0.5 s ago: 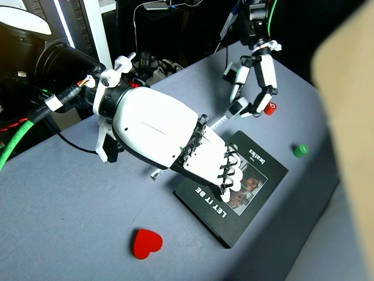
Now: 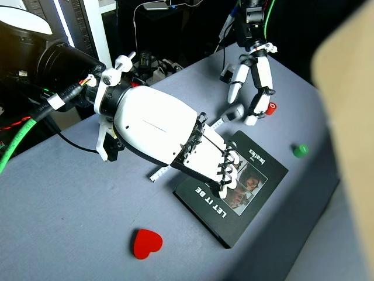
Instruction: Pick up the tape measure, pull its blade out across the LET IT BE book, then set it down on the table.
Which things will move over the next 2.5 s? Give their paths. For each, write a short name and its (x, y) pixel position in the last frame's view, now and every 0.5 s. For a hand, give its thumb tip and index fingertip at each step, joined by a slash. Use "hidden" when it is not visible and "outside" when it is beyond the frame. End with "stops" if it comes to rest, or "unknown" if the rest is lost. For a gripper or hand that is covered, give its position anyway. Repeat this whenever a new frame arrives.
grey tape measure: (234, 114) (235, 117) (236, 121) stops
left robot hand: (200, 148)/(233, 153) (195, 148)/(219, 158) (189, 148)/(205, 163) (183, 148)/(196, 162) (176, 148)/(187, 159) (169, 148)/(179, 157)
right robot hand: (230, 101)/(247, 122) (246, 105)/(260, 124) (261, 108)/(274, 127) (248, 112)/(261, 124) (228, 116)/(241, 121) (207, 119)/(221, 118)

